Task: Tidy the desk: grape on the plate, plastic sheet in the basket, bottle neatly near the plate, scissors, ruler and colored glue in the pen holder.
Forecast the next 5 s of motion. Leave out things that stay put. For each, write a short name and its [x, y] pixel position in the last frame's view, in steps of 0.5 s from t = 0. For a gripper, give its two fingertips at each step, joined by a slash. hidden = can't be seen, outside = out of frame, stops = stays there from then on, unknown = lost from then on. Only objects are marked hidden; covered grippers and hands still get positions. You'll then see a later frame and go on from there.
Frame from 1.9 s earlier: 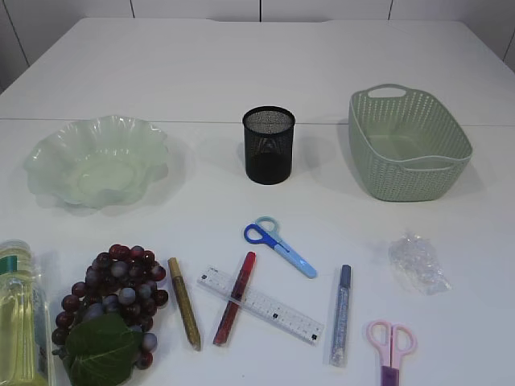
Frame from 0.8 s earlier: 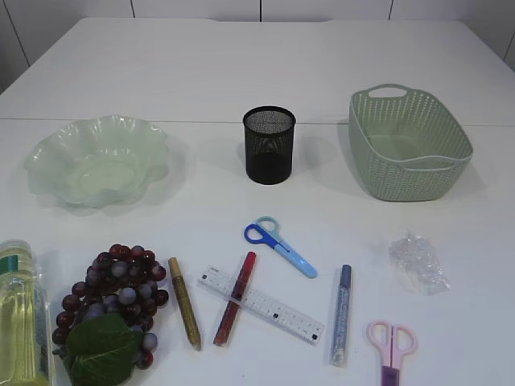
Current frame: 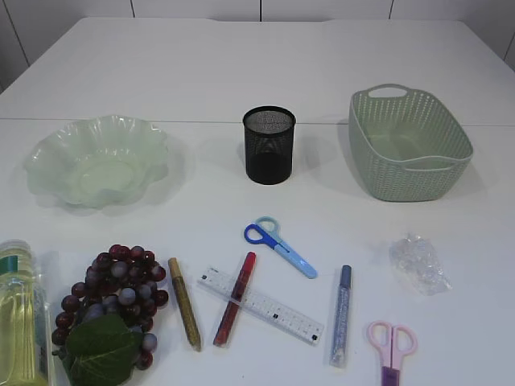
bunch of purple grapes: [110, 314] [110, 314] [110, 314] [110, 314] [110, 314] [110, 314] [110, 315] [109, 317] [105, 319] [103, 314] [127, 292]
robot's left gripper: outside outside outside outside/[30, 177] [107, 239]/[149, 220] [115, 274]/[154, 248] [117, 283]/[156, 257] [123, 294]/[164, 267] [134, 289]/[155, 275] [140, 281]/[151, 274] [158, 239]/[168, 232]

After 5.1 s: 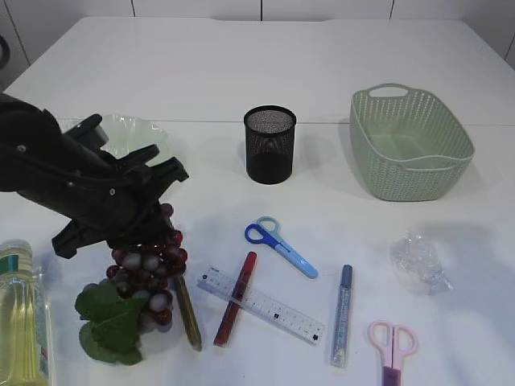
bunch of purple grapes: [135, 285] [132, 203] [99, 88] [83, 68] [104, 127] [118, 148] stops
robot's left gripper: [161, 231]/[171, 225] [149, 149]/[158, 143] [79, 7]/outside [95, 40]/[102, 34] [100, 95]/[119, 84] [55, 80]/[95, 68] [22, 114]/[64, 118] outside/[12, 190] outside outside outside
robot's right gripper: outside outside outside outside outside outside outside [511, 179]/outside [433, 229]/[472, 222] [404, 250]/[448, 239] [397, 261]/[439, 249]

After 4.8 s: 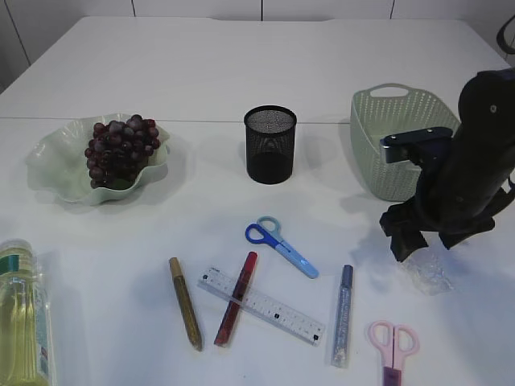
crumpled clear plastic sheet: [420, 264] [420, 264] [417, 263] [416, 238] [418, 182] [420, 126] [423, 111] [392, 138] [384, 146] stops
robot's right gripper: [400, 255]/[443, 243] [394, 263]/[435, 252] [404, 260]/[423, 254] [409, 260]/[420, 257] [415, 231]/[427, 228] [413, 127]/[425, 125] [425, 94]/[438, 93] [398, 109]/[438, 110] [411, 97]/[456, 99] [495, 135]/outside outside

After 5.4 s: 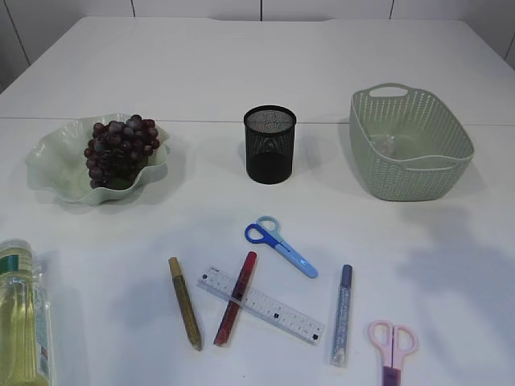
robot's left gripper: outside outside/[11, 282] outside/[36, 288] outside/[10, 280] outside/[25, 319] outside/[37, 307] outside/[40, 312] outside/[46, 320] outside/[44, 333] [3, 348]/[44, 332] [5, 336]/[46, 324]

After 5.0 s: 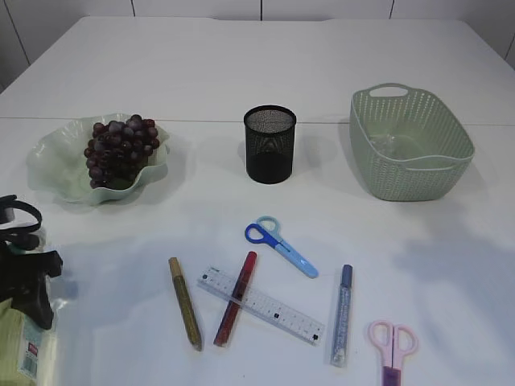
bottle of yellow liquid: [18, 317] [7, 248] [16, 188] [37, 188] [60, 204] [52, 240] [34, 194] [62, 134] [114, 98] [143, 102] [159, 142]
robot's left gripper: [4, 333]/[45, 321] outside/[23, 272] [16, 186]/[50, 190] [45, 179]/[79, 187] [71, 208]/[103, 211] [57, 239]/[89, 245] [29, 207]/[66, 211] [70, 113]/[106, 119] [132, 96]/[165, 105] [149, 103]/[181, 113] [166, 139]/[195, 147]

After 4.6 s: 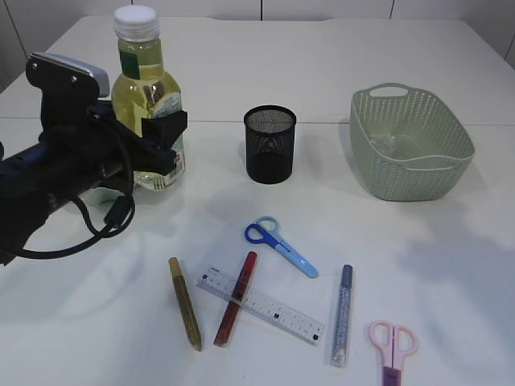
bottle of yellow liquid: [147, 107] [161, 149] [159, 162] [159, 172] [164, 170] stops
robot's left gripper: [154, 108]/[185, 118] [167, 151]/[196, 159] [157, 174]/[185, 180] [164, 170]/[191, 175] [167, 166]/[196, 172] [168, 156]/[203, 164] [165, 116]/[202, 125] [137, 63]/[179, 71] [65, 96]/[108, 98] outside/[39, 220] outside/[10, 283]
robot's right gripper: outside outside outside outside outside outside outside outside outside outside [508, 204]/outside

